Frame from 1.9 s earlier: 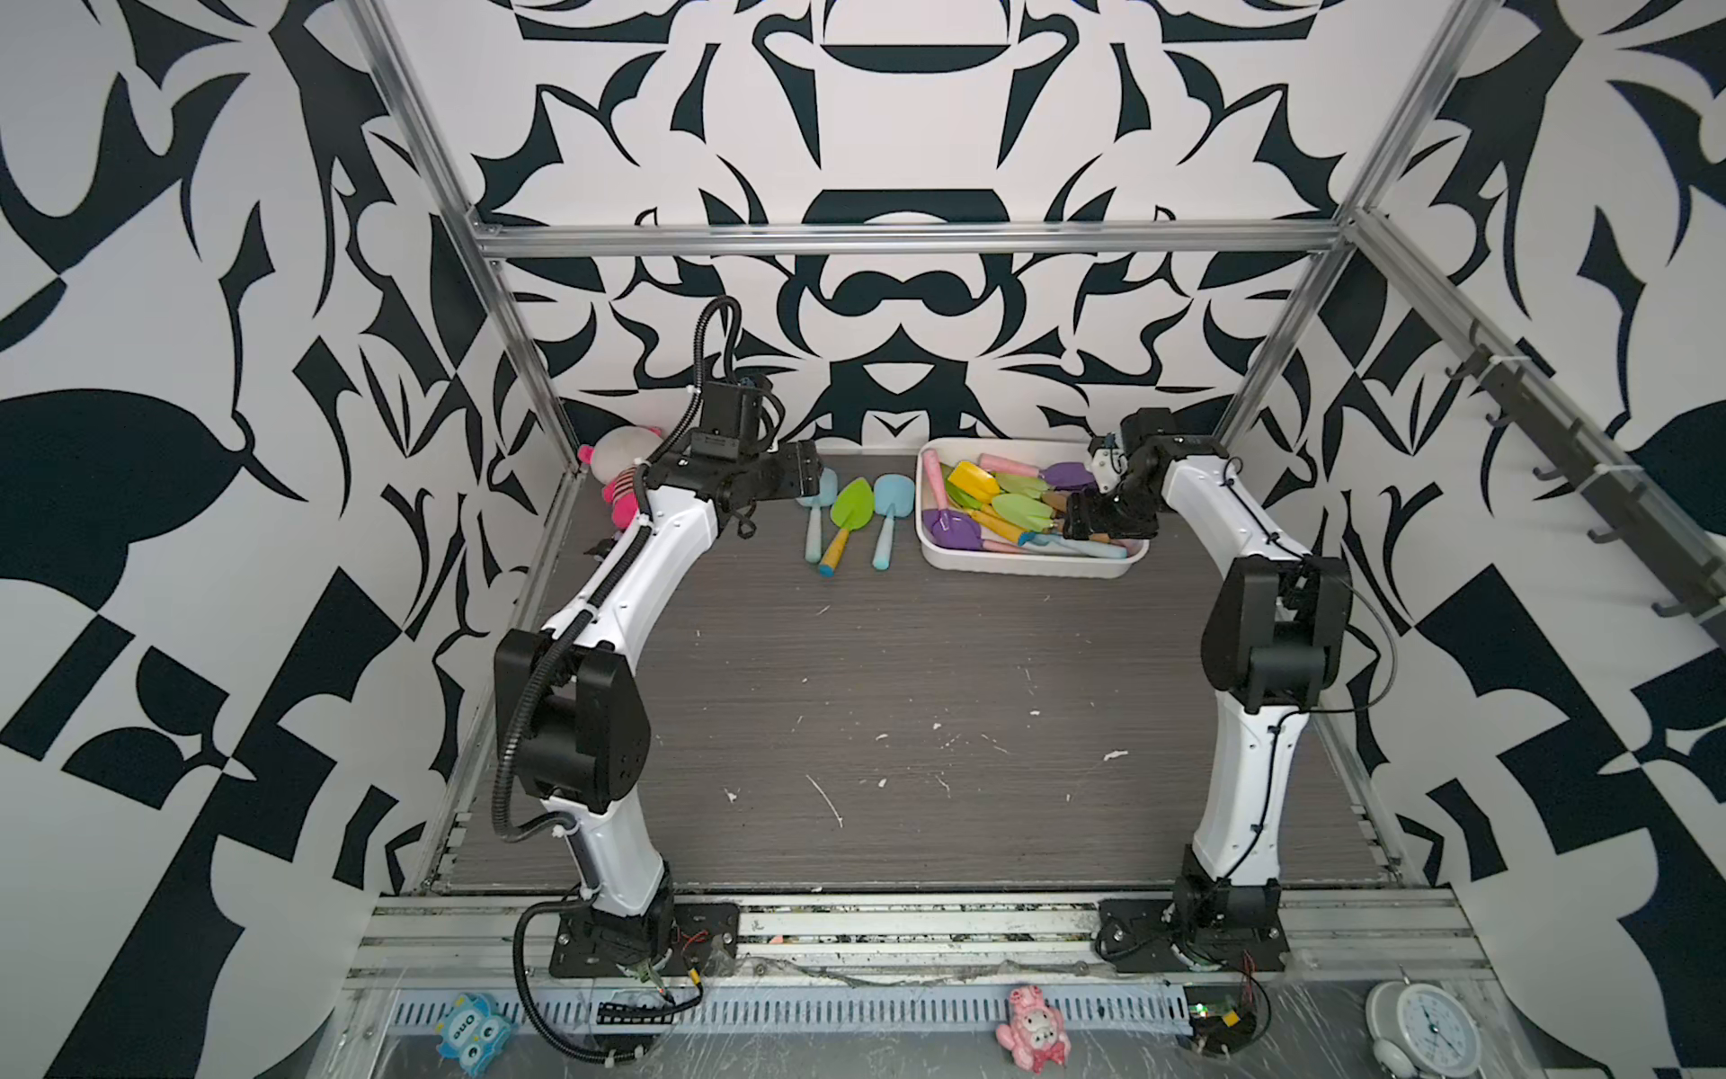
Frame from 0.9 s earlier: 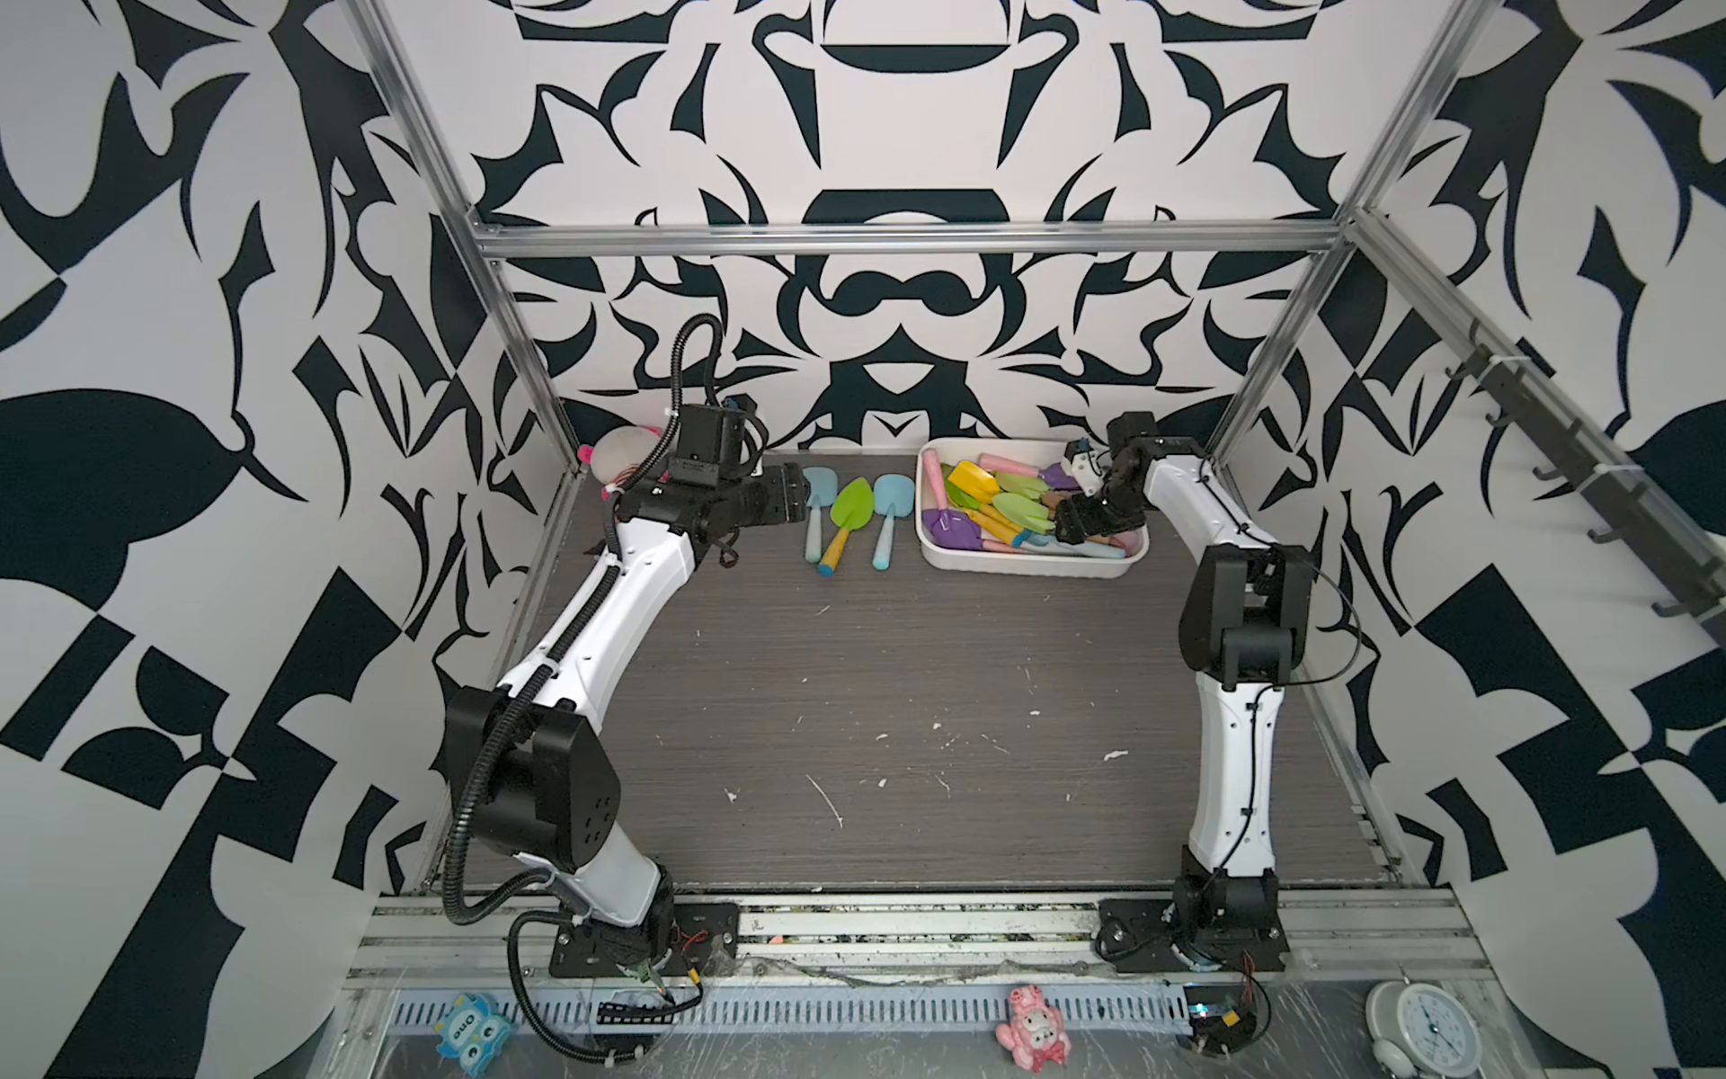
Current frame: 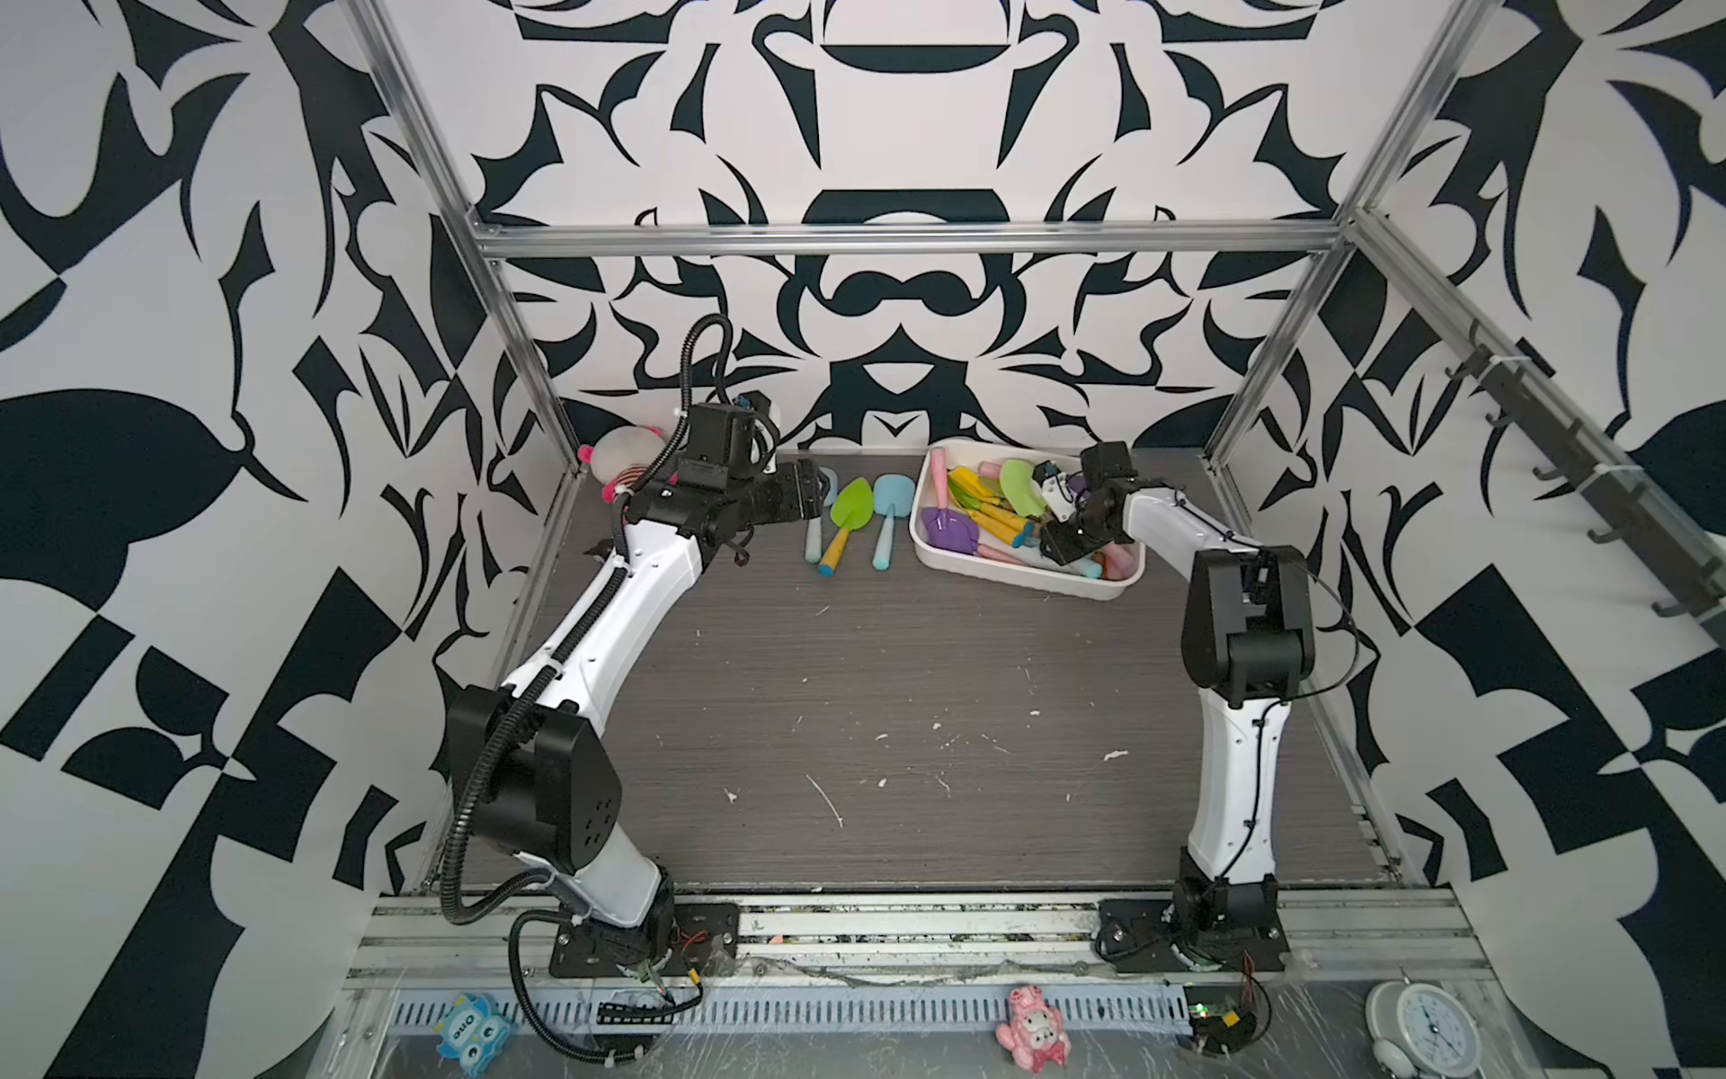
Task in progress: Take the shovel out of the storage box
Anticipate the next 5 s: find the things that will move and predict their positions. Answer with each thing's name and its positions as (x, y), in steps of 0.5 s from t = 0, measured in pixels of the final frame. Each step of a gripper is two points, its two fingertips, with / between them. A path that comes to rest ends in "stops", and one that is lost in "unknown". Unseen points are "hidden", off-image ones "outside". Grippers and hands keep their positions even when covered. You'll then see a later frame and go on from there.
light green shovel with wooden handle: (1036, 507) (1039, 514) (1037, 518) (1033, 517) (1034, 513) (1044, 498) (1037, 473) (999, 496) (983, 510) (976, 510) (969, 510)
robot's left gripper: (782, 491)/(828, 485) (793, 489)/(838, 484) (802, 488)/(846, 483) (804, 489)/(847, 484) (808, 490)/(851, 485) (819, 490)/(863, 485) (900, 474)/(940, 457) (946, 481)/(979, 465) (955, 486)/(962, 483) stops
robot's right gripper: (1046, 549)/(1065, 540) (1056, 551)/(1076, 541) (1044, 548)/(1065, 540) (1044, 541)/(1063, 534) (1042, 556)/(1059, 550) (1056, 537)/(1066, 534) (1054, 522)/(1066, 520) (993, 549)/(1005, 547) (990, 565)/(1003, 563) (974, 560)/(1004, 557) (986, 504)/(1023, 500)

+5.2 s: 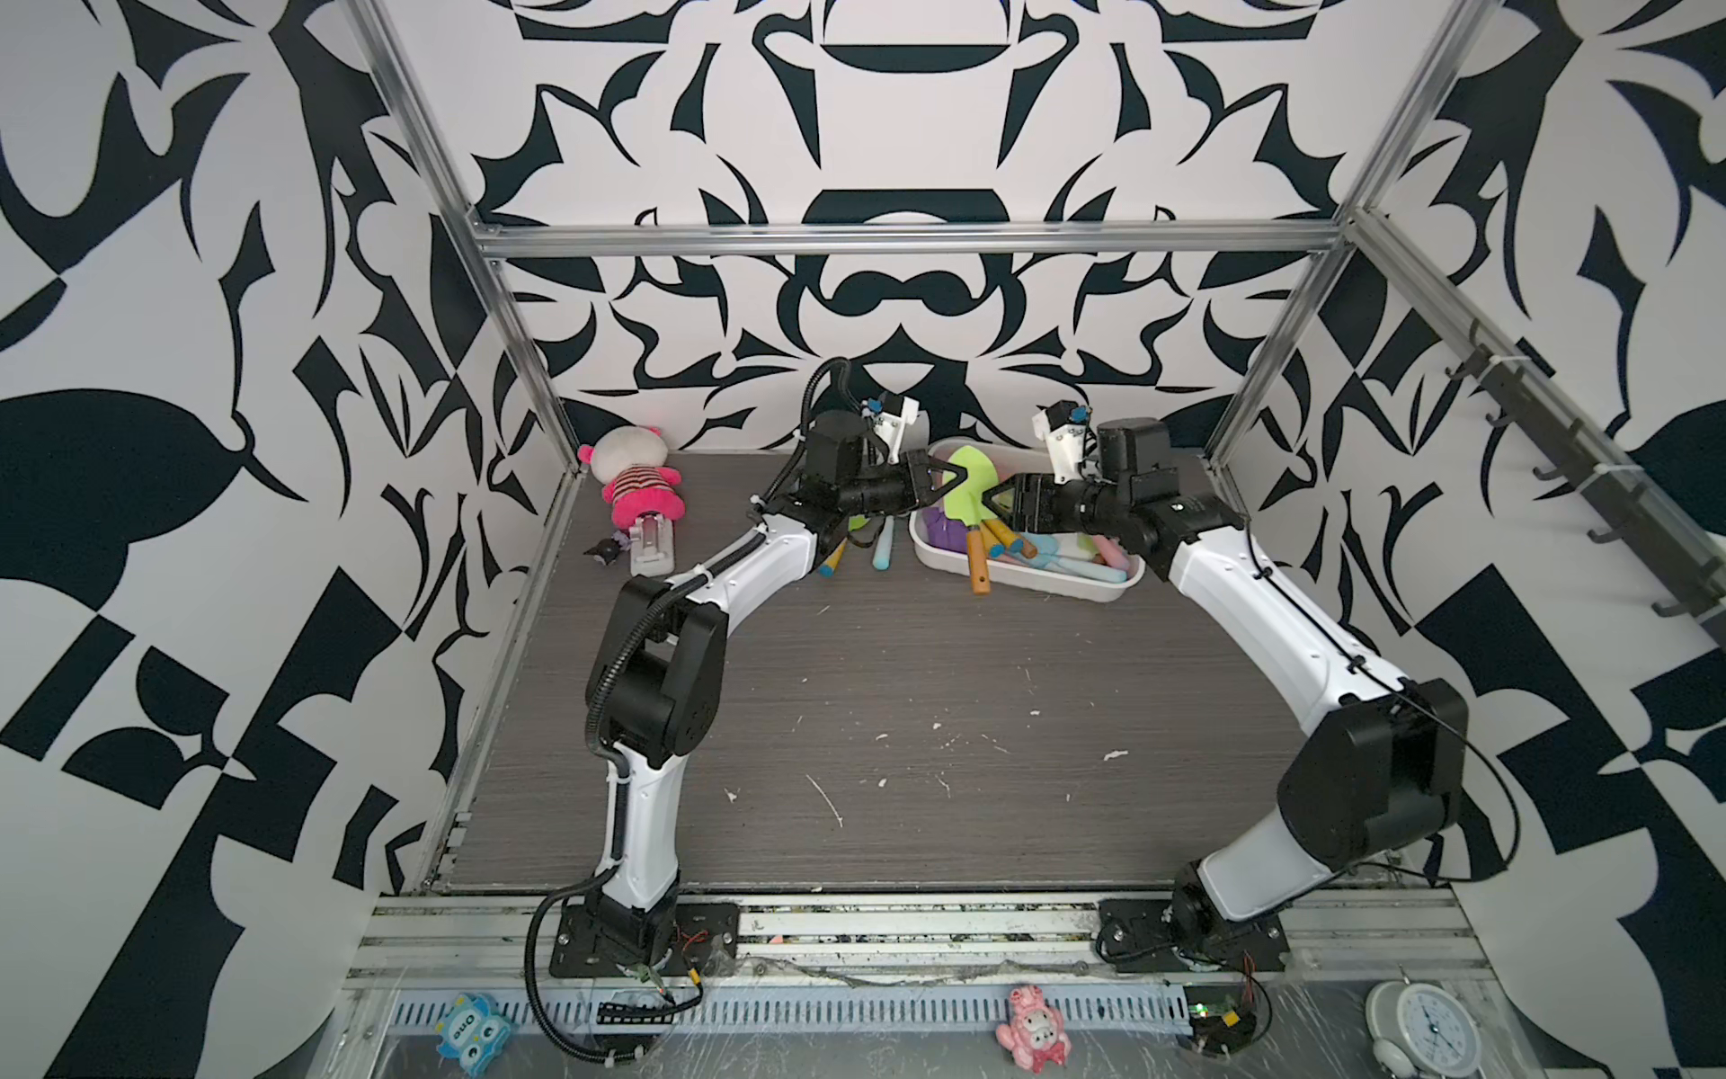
light green shovel with wooden handle: (971, 507) (976, 502) (982, 502) (988, 500) (992, 491) (990, 491) (990, 489) (957, 480) (844, 469) (790, 483) (774, 499)
robot's left gripper: (964, 472)/(965, 472) (973, 466)/(973, 465) (958, 462)/(973, 453) (906, 472)/(940, 459) (951, 517)/(988, 520) (968, 542)/(991, 546) (969, 542)/(981, 545) (936, 532)/(949, 535) (836, 520)/(849, 520) (783, 529)/(795, 528) (761, 537)/(773, 537)
robot's right gripper: (987, 497)/(1019, 496) (992, 479)/(999, 480) (996, 475)/(996, 475) (1010, 478)/(1010, 478) (1014, 469)/(1014, 469) (1014, 469)/(1014, 469) (1014, 469)/(1015, 469) (1000, 452)/(1036, 466) (1008, 452)/(1057, 466) (1020, 460)/(1076, 475) (1021, 494)/(1075, 508)

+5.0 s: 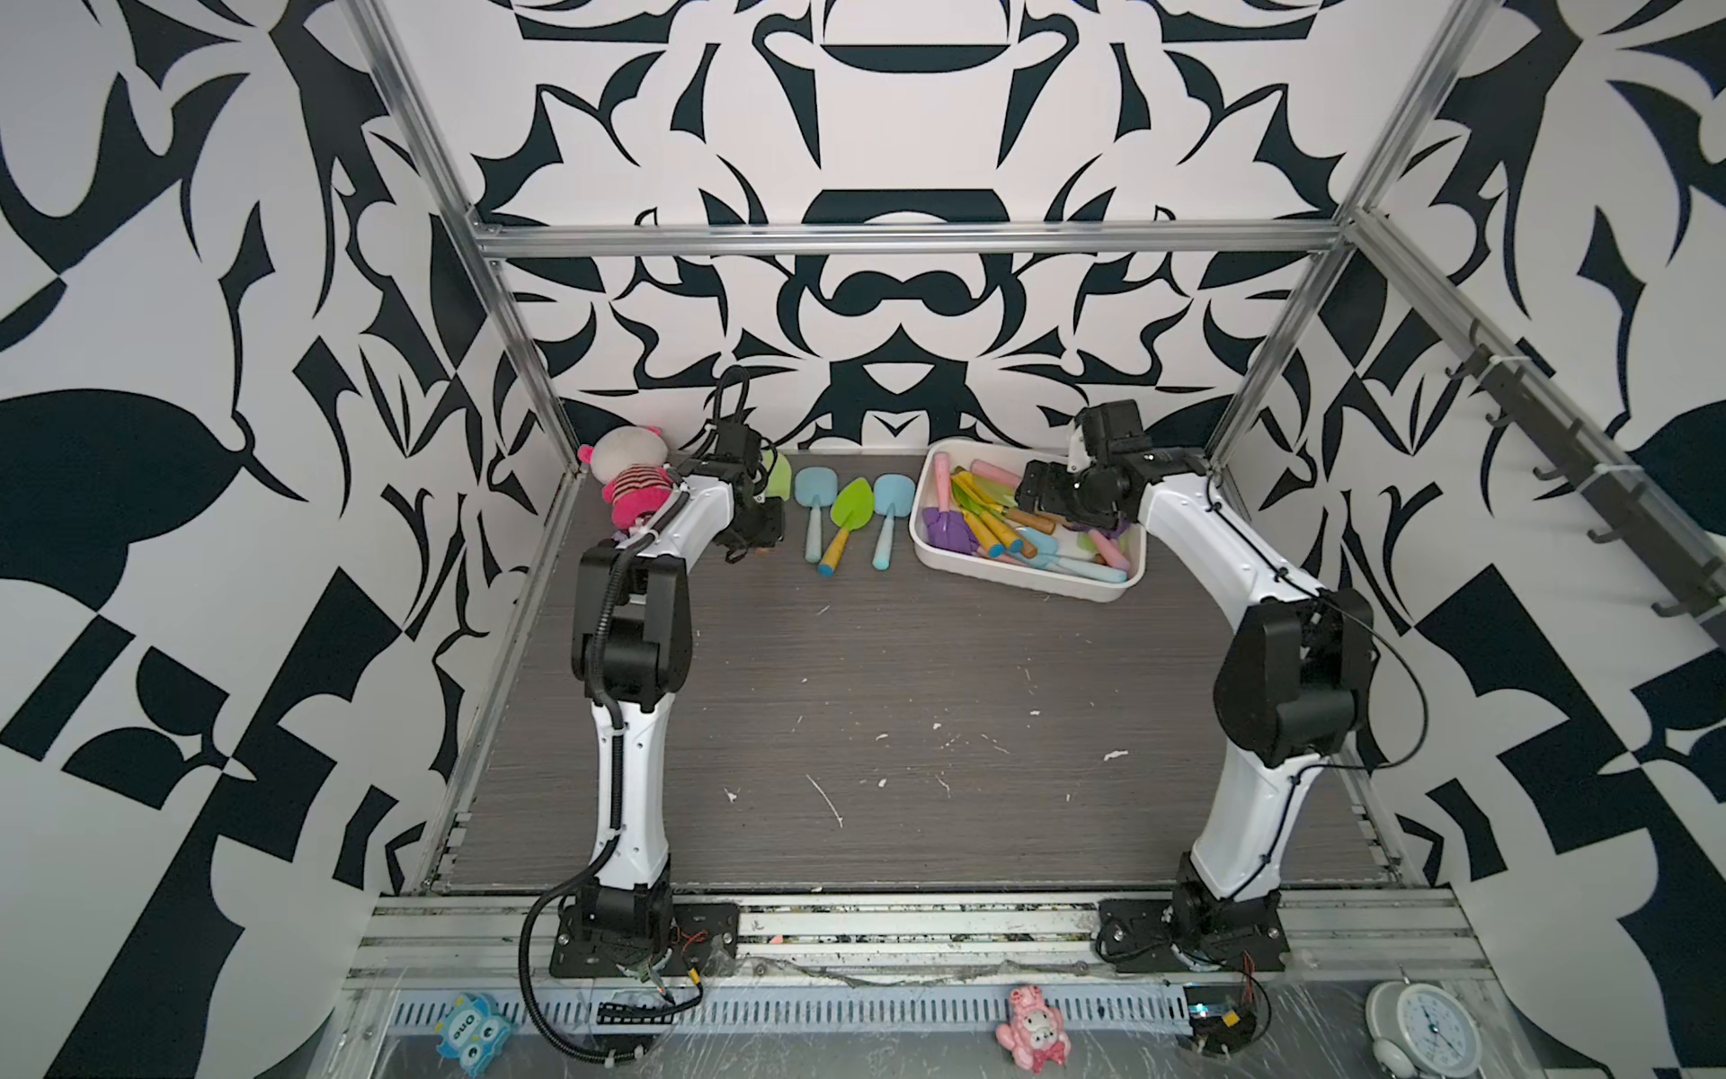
yellow shovel with wooden handle: (998, 504) (998, 504) (997, 504) (996, 504) (998, 504) (1002, 504) (1007, 504) (1017, 502) (1038, 499) (1141, 548) (1195, 602)
robot's left gripper: (761, 537)/(773, 537) (756, 545)/(788, 543) (743, 502)/(784, 496) (742, 503)/(785, 494) (760, 492)/(799, 480) (826, 473)/(859, 452) (847, 475)/(886, 461) (838, 474)/(879, 463) (818, 474)/(860, 462) (794, 462)/(848, 456) (757, 445)/(826, 450)
robot's right gripper: (1021, 494)/(1075, 508) (1026, 499)/(1064, 511) (1014, 510)/(1039, 516) (1015, 532)/(1032, 532) (1032, 523)/(1032, 523) (1032, 513)/(1053, 511) (1011, 526)/(1031, 524) (1030, 531)/(1040, 529) (1048, 534)/(1059, 532) (1140, 591)/(1153, 592) (1199, 643)/(1213, 644)

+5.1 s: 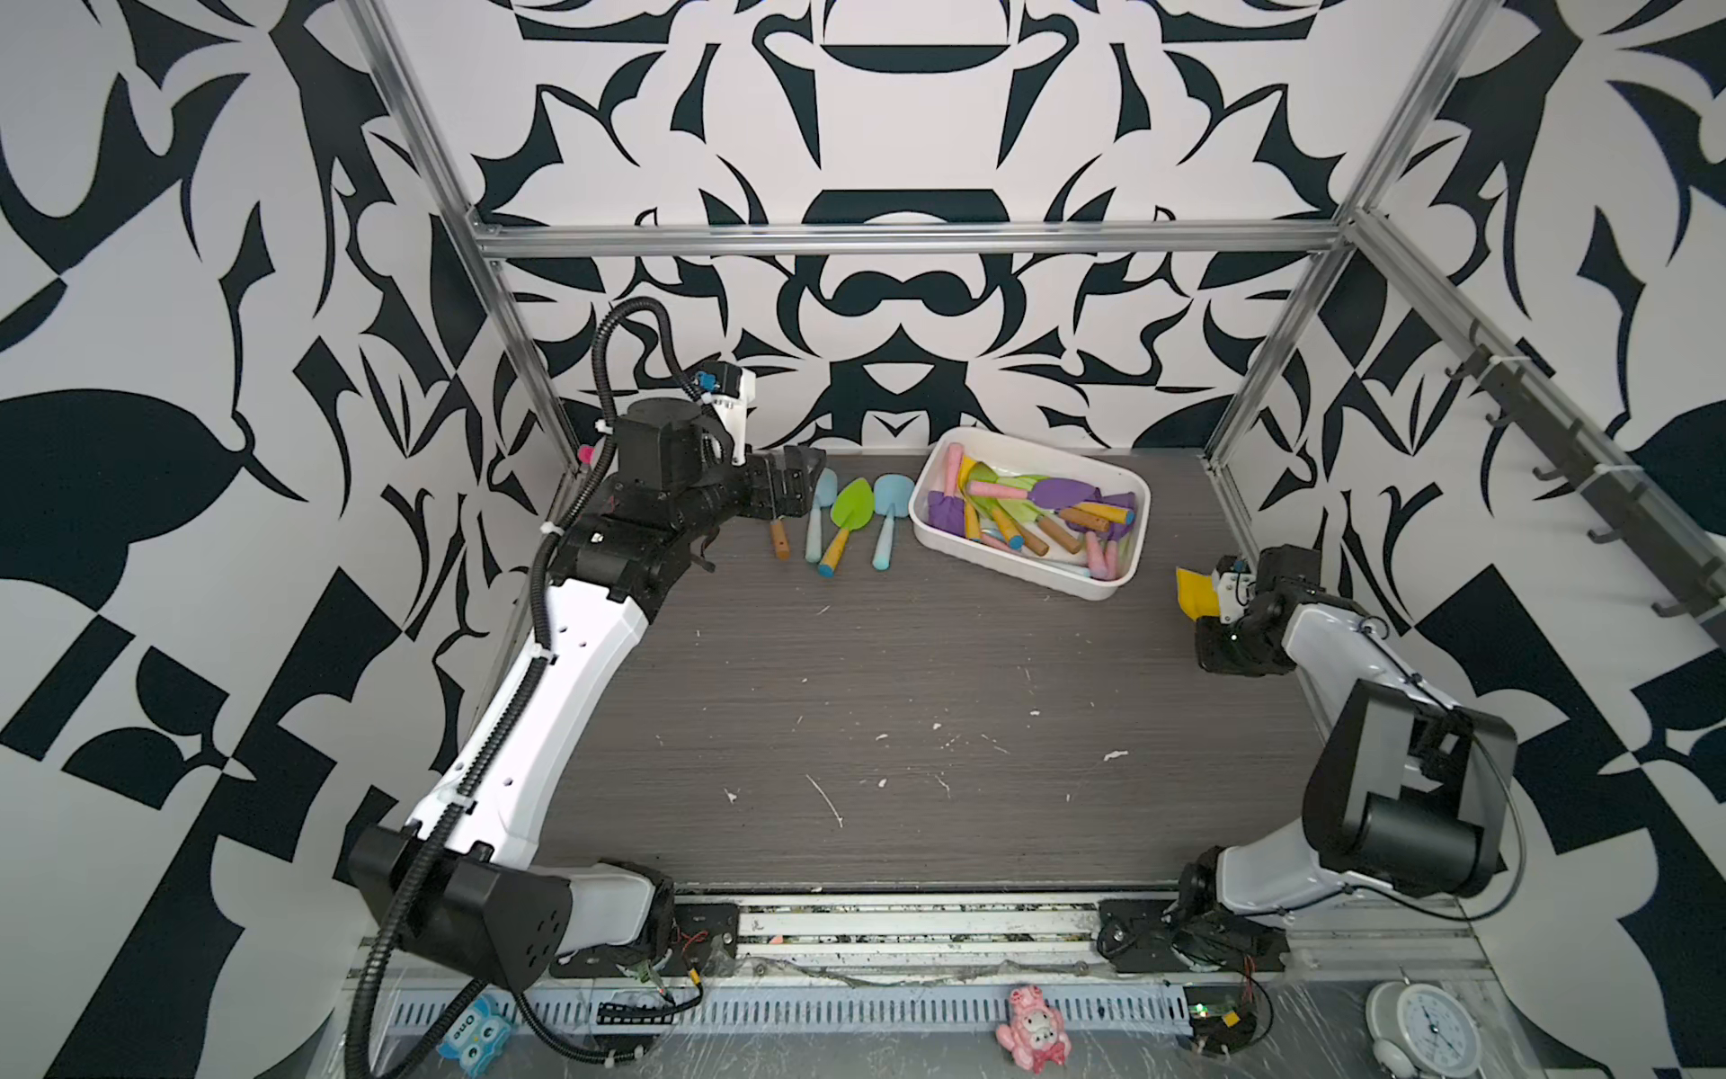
yellow shovel with wooden handle: (1205, 612) (1235, 629) (1235, 631) (1235, 631) (1239, 632) (1241, 634) hidden hidden hidden hidden hidden
purple shovel with pink handle: (1089, 529) (1089, 529) (1089, 529) (1089, 529) (1089, 529) (1089, 529) (1089, 529) (1091, 529) (1096, 530) (1117, 540) (1149, 557)
robot's left gripper: (751, 451)/(821, 456) (731, 481)/(803, 490) (731, 488)/(803, 496) (730, 491)/(802, 498) (725, 491)/(798, 498) (730, 491)/(802, 498) (738, 502)/(808, 510) stops
robot's right gripper: (1203, 653)/(1217, 654) (1237, 670)/(1251, 671) (1240, 673)/(1257, 673) (1236, 682)/(1271, 681) (1234, 589)/(1281, 589) (1092, 507)/(1126, 501) (1088, 544)/(1114, 541) (1085, 556)/(1103, 554) (1098, 552)/(1111, 551) (1126, 565)/(1139, 563) (1153, 581)/(1168, 580)

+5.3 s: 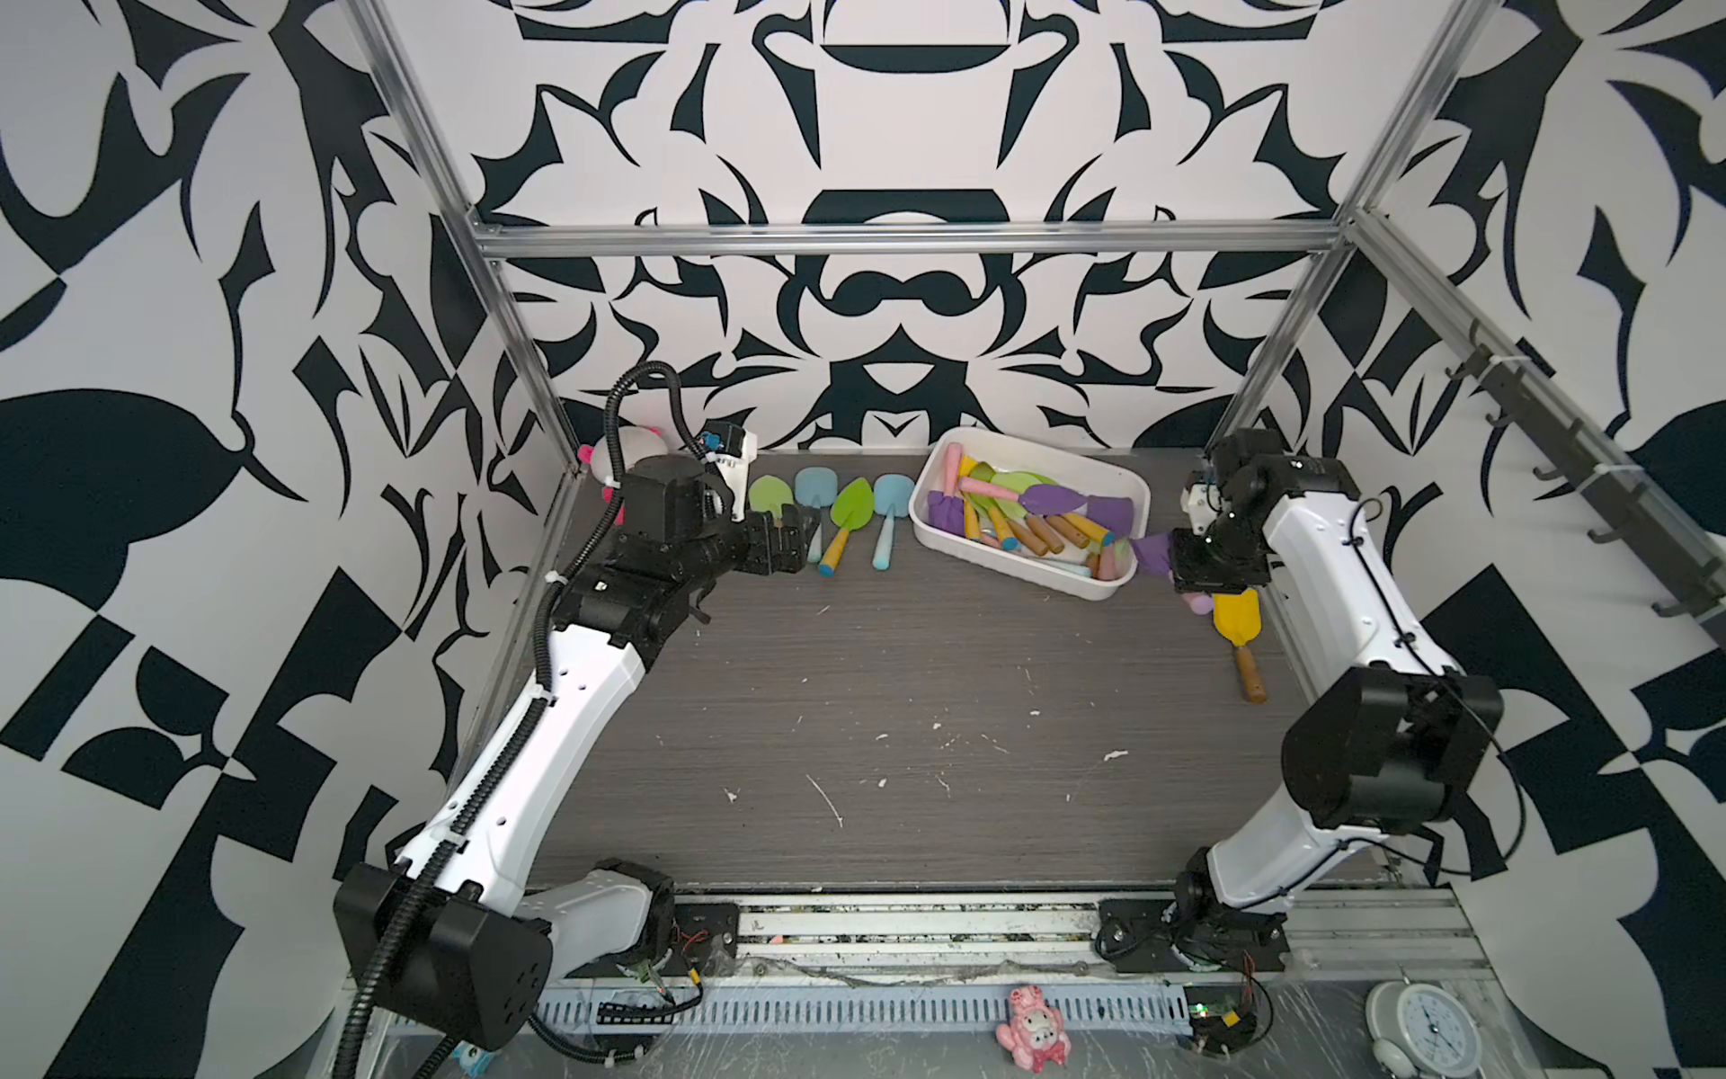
purple shovel with pink handle: (1168, 566) (1168, 587) (1168, 607) (1169, 624) (1173, 626) stops
robot's left gripper: (748, 507)/(815, 515) (755, 509)/(821, 517) (755, 509)/(821, 518) (753, 517)/(819, 525) (753, 518)/(820, 526) (753, 516)/(819, 525) (742, 501)/(811, 517) (686, 499)/(767, 514) (666, 516)/(751, 536) (673, 544)/(755, 570) (719, 531)/(791, 565)
robot's right gripper: (1178, 585)/(1193, 586) (1195, 617)/(1209, 621) (1179, 635)/(1192, 640) (1172, 653)/(1184, 657) (1173, 665)/(1186, 668) (1180, 613)/(1220, 623) (1137, 529)/(1183, 531) (1103, 485)/(1161, 472) (1093, 457)/(1142, 447) (1081, 495)/(1127, 484) (1065, 511)/(1101, 503)

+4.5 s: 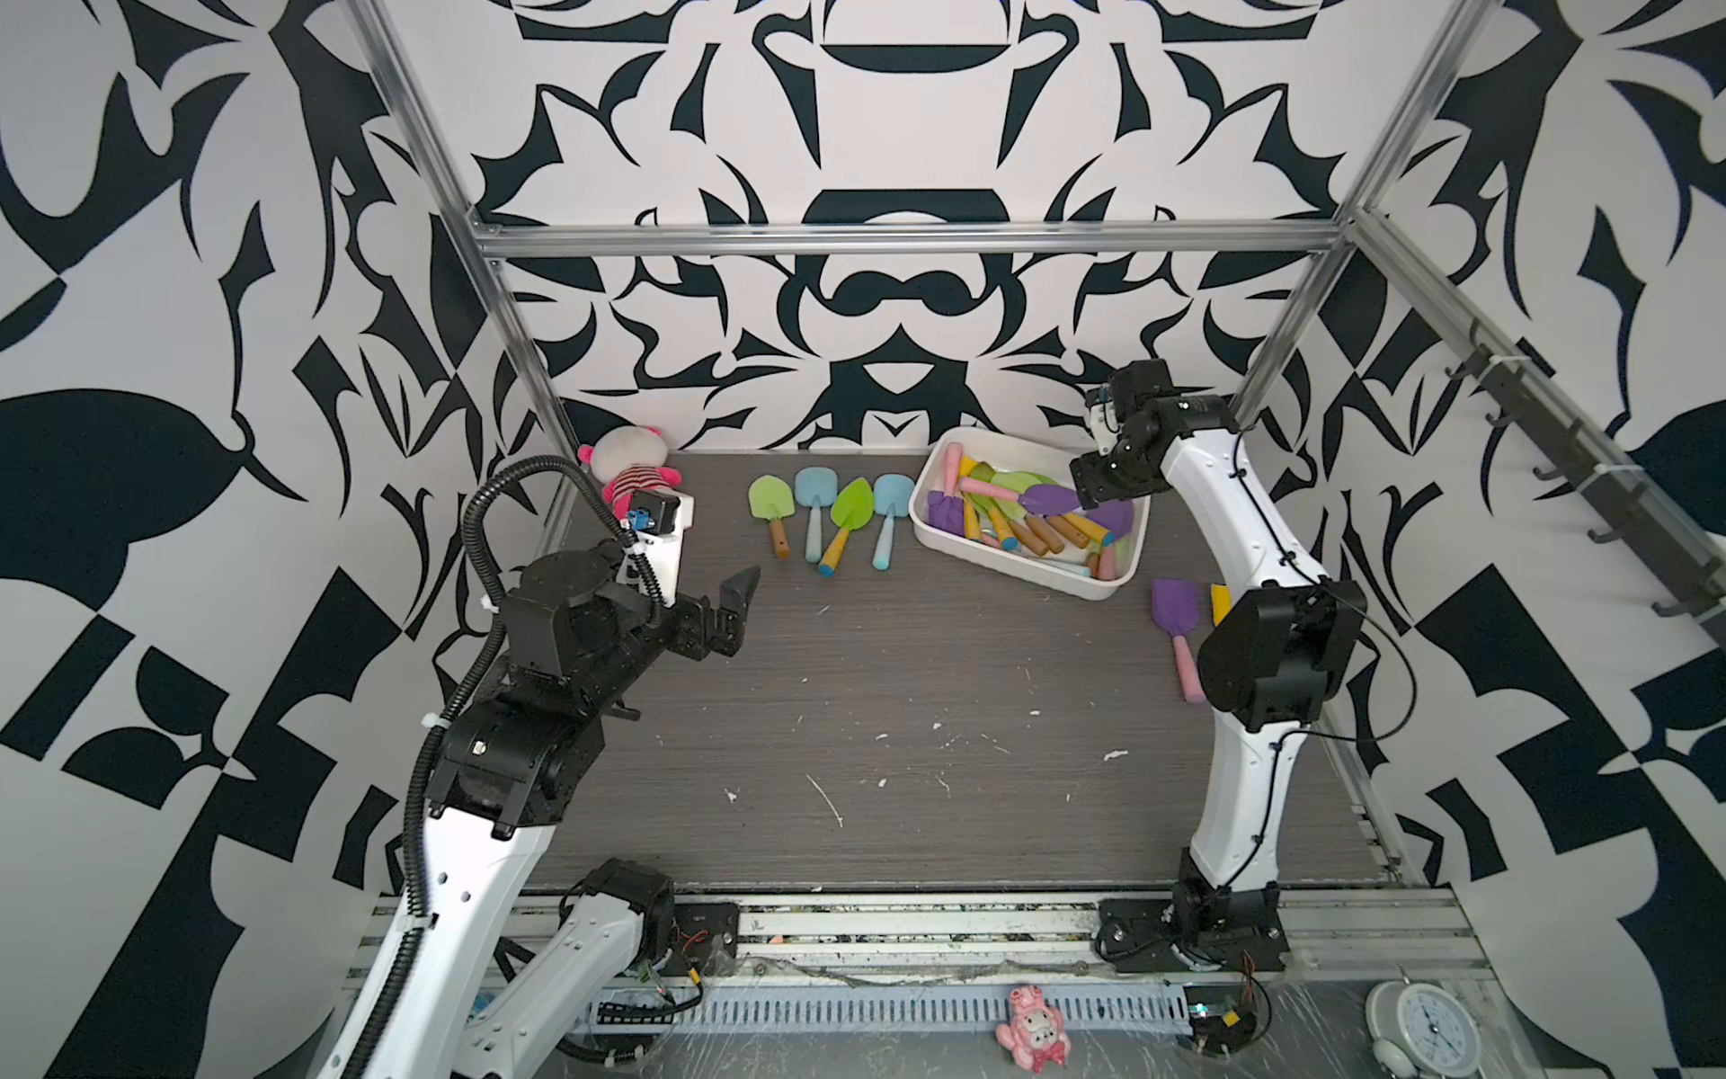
bright green pointed shovel: (1044, 499) (1044, 499) (1044, 499) (1046, 498) (1048, 497) (1059, 494) (1073, 494) (1074, 494) (1069, 476) (1067, 455) (1073, 434)
robot's left gripper: (673, 544)/(755, 570) (719, 531)/(791, 565) (713, 540)/(786, 574) (720, 541)/(791, 576) (719, 540)/(789, 577) (716, 540)/(787, 580) stops
robot's right gripper: (1081, 495)/(1127, 484) (1065, 511)/(1101, 503) (1083, 527)/(1111, 522) (1083, 537)/(1103, 533) (1073, 540)/(1098, 536) (1074, 548)/(1086, 546) (1086, 544)/(1099, 542) (1089, 548)/(1102, 546) (1081, 529)/(1094, 527) (1071, 511)/(1084, 510) (1066, 495)/(1079, 495)

